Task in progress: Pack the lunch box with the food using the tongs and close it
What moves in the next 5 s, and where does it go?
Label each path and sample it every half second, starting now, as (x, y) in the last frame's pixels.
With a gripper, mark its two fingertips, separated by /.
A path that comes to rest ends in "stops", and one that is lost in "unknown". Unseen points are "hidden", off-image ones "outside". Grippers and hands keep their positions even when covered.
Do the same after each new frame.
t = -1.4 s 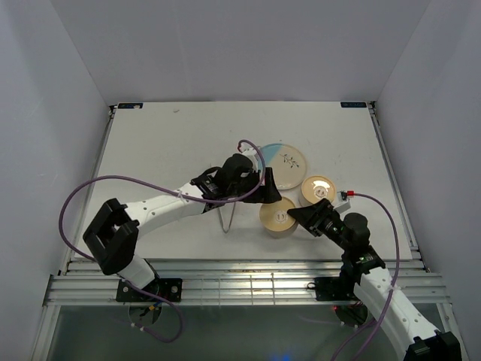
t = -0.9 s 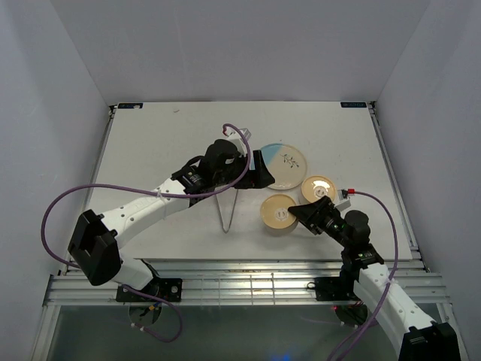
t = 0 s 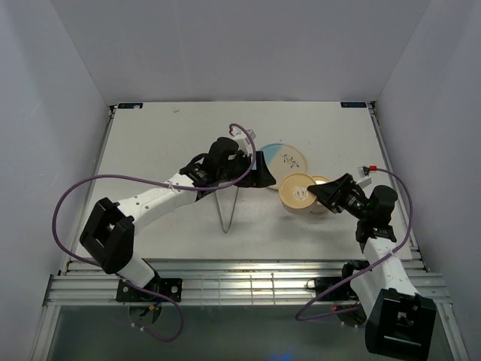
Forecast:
round tan lidded container: (298, 193) (315, 184) (318, 186) (321, 185) (323, 184) (326, 183) (327, 184) (325, 184) stops
robot's left gripper: (258, 180)/(275, 182) (274, 175)/(290, 176) (285, 176)/(301, 178) (289, 179)/(305, 182) (291, 177)/(306, 180) (291, 177)/(306, 179) (293, 177)/(308, 179) (294, 178)/(308, 180) (287, 176)/(305, 179) (248, 152)/(272, 156) (216, 170)/(240, 176)
robot's right gripper: (309, 186)/(314, 193) (325, 177)/(331, 184) (329, 178)/(334, 186) (331, 178)/(337, 186) (333, 178)/(339, 186) (335, 177)/(343, 187) (333, 179)/(343, 191) (333, 177)/(346, 189) (336, 176)/(352, 187) (310, 160)/(331, 162) (284, 183)/(307, 178)

